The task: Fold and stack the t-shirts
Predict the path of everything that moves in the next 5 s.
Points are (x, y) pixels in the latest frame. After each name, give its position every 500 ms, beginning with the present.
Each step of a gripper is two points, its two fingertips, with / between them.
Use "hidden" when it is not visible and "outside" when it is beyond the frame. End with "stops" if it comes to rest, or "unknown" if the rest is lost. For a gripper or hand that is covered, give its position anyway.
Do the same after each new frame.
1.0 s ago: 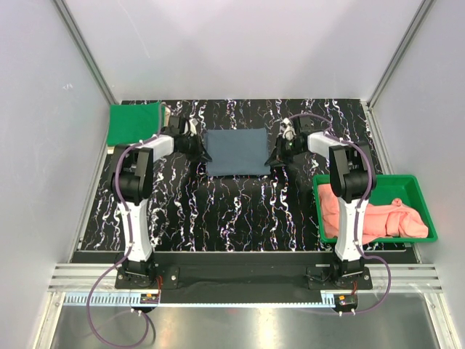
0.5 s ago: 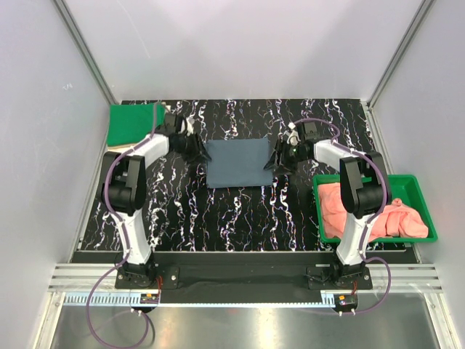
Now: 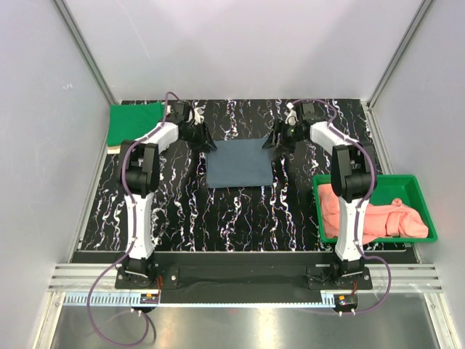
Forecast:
folded blue-grey t-shirt: (238, 163) (238, 163) (238, 163) (238, 163) (238, 163) (238, 163) (238, 163) (238, 163) (238, 163) (234, 162) (223, 158)
robot's left gripper: (209, 151)/(215, 148) (209, 147)/(210, 147) (205, 147)/(210, 144) (209, 170)/(214, 168) (210, 162)/(217, 160) (211, 183)/(217, 182) (198, 154)/(210, 151) (203, 157)/(215, 154) (208, 155)/(217, 153) (213, 154)/(213, 154) (202, 145)/(202, 145)
robot's right gripper: (264, 148)/(274, 152) (267, 152)/(269, 153) (265, 150)/(274, 155) (269, 153)/(272, 155) (271, 150)/(275, 152) (266, 177)/(269, 178) (266, 163)/(274, 166) (263, 155)/(279, 161) stops

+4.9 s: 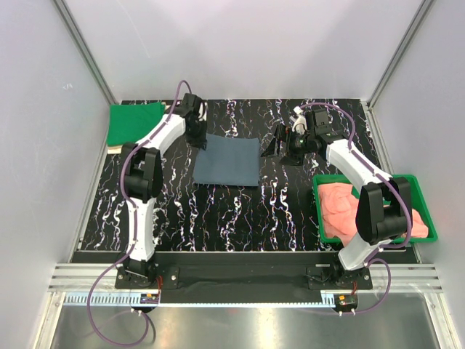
folded blue-grey t-shirt: (228, 161) (185, 139) (154, 123) (154, 120) (150, 116) (147, 117) (144, 119) (143, 121) (143, 121) (137, 121) (136, 121)
robot's left gripper: (204, 148)/(204, 148) (174, 127)/(174, 127) (145, 96)/(145, 96) (137, 93)/(137, 93) (124, 95)/(124, 95) (118, 95)/(118, 95) (111, 103)/(111, 103) (104, 105)/(120, 105) (137, 107)/(147, 106) (193, 129)/(200, 130) (208, 139)/(226, 147)
robot's right gripper: (263, 156)/(279, 162) (262, 156)/(278, 163) (262, 156)/(277, 162) (261, 157)/(276, 164) (260, 158)/(276, 165) (260, 157)/(275, 164) (260, 156)/(275, 163) (259, 157)/(274, 164) (259, 157)/(274, 164) (261, 153)/(277, 160) (287, 143)/(306, 149)

